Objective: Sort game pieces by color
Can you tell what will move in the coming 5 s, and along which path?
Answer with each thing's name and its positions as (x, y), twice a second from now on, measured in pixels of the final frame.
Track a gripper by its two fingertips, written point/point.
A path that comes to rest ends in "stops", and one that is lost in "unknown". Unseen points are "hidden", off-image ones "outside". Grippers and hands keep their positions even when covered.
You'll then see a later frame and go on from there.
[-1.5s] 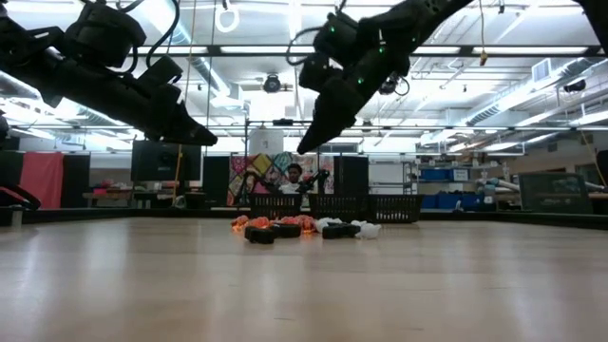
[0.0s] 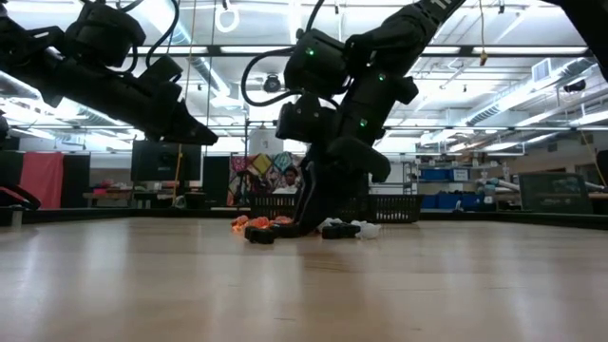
orange game piece 1: hidden hidden (312, 225) (312, 225) (311, 225) (311, 225) hidden hidden hidden (275, 219) (273, 206)
robot's right gripper: (310, 237)/(306, 234) (314, 223)/(311, 221) (291, 188)/(289, 187) (317, 200)/(310, 200) (321, 221)/(311, 219) (322, 230)/(315, 228) (312, 228)/(308, 227) (303, 222)/(301, 222) (287, 233)/(285, 233) (283, 232)/(282, 232) (282, 224)/(282, 224)

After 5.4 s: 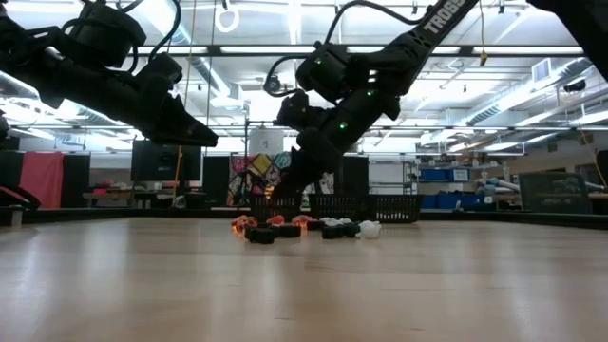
orange game piece 1: (272, 192) (285, 178) (284, 180) hidden hidden hidden hidden hidden hidden hidden hidden
robot's right gripper: (276, 196)/(277, 196) (282, 168)/(284, 167) (282, 179)/(284, 179) (283, 184)/(286, 184) (282, 181)/(286, 182) (265, 171)/(267, 172) (265, 191)/(267, 192) (276, 205)/(279, 203) (263, 225)/(269, 222) (270, 235)/(274, 233) (278, 221)/(280, 220)

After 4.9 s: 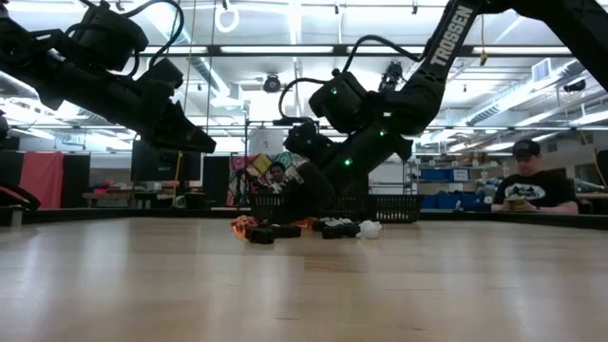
orange game piece 2: hidden (282, 198) (272, 173) (284, 151) (282, 159) (281, 169) (278, 177) (277, 166) (275, 175) (270, 183) hidden
robot's left gripper: (212, 149)/(214, 145) (212, 149)/(214, 145) (212, 149)/(214, 145) (213, 147)/(215, 143) (213, 147)/(215, 144) (217, 138)/(219, 134) (216, 140)/(219, 136) (217, 139)/(219, 135) (217, 139)/(219, 135) (216, 140)/(218, 136) (215, 143)/(217, 140)
robot's right gripper: (274, 226)/(276, 225) (272, 199)/(275, 199) (264, 161)/(270, 165) (277, 143)/(283, 148) (269, 146)/(275, 150) (271, 154)/(278, 157) (272, 170)/(279, 172) (267, 162)/(273, 165) (275, 186)/(281, 187) (267, 182)/(274, 182) (263, 162)/(273, 164)

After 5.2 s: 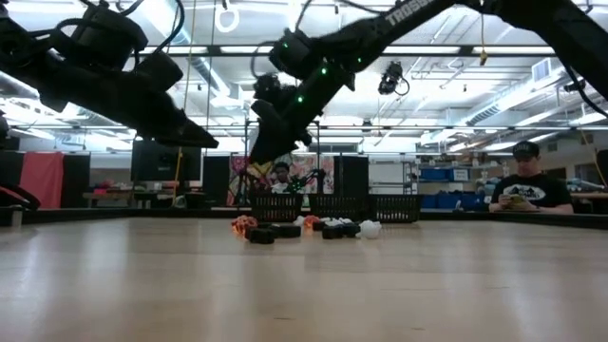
robot's left gripper: (214, 143)/(210, 139) (222, 150)/(215, 145) (249, 178)/(245, 176) (257, 220)/(254, 222) (255, 238)/(253, 241) (255, 238)/(253, 240) (263, 224)/(262, 225) (290, 207)/(290, 209) (303, 189)/(304, 190) (301, 173)/(304, 172) (294, 181)/(299, 181)
robot's right gripper: (253, 160)/(261, 162) (284, 178)/(291, 177) (318, 148)/(325, 151) (323, 144)/(329, 147) (323, 144)/(328, 147) (323, 145)/(328, 148) (323, 144)/(328, 147) (324, 148)/(328, 151) (327, 154)/(331, 155) stops

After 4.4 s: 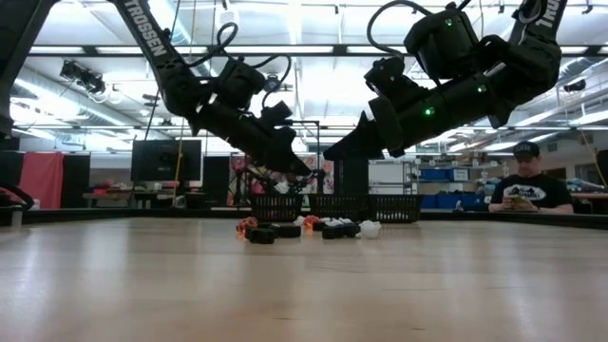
robot's left gripper: (305, 174)/(308, 174) (294, 181)/(298, 181) (293, 163)/(300, 161) (274, 148)/(276, 149) (258, 173)/(254, 175) (258, 172)/(255, 173) (247, 188)/(242, 189) (256, 214)/(246, 216) (254, 227)/(244, 234) (246, 230)/(229, 239) (245, 231)/(228, 239)
robot's right gripper: (328, 157)/(332, 158) (327, 156)/(332, 158) (328, 151)/(332, 153) (334, 153)/(339, 153) (336, 157)/(341, 157) (339, 164)/(345, 164) (351, 171)/(356, 170) (352, 170)/(357, 168) stops

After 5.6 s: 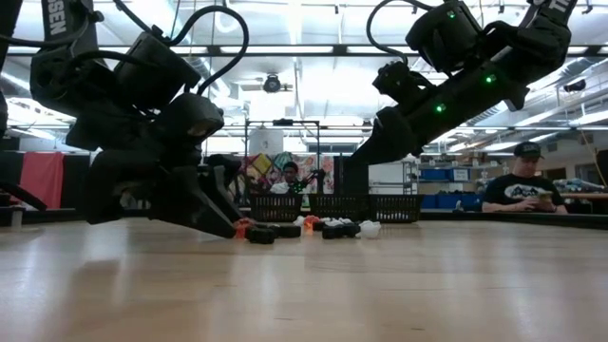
orange game piece 4: (243, 226) (256, 214) (273, 197) (286, 214) (295, 222) (295, 222) hidden hidden hidden hidden hidden
robot's left gripper: (240, 234)/(233, 237) (253, 220)/(248, 223) (269, 198)/(267, 200) (276, 180)/(277, 181) (291, 179)/(290, 180) (300, 213)/(299, 215) (301, 237)/(300, 240) (298, 226)/(297, 227) (300, 179)/(301, 181) (291, 181)/(293, 182) (291, 193)/(296, 194)
robot's right gripper: (350, 166)/(355, 165) (351, 169)/(357, 167) (353, 171)/(358, 169) (351, 168)/(356, 166) (348, 164)/(353, 164) (347, 162)/(352, 162) (347, 163)/(353, 162) (349, 165)/(354, 164) (349, 166)/(354, 164) (342, 155)/(347, 155) (343, 156)/(347, 156)

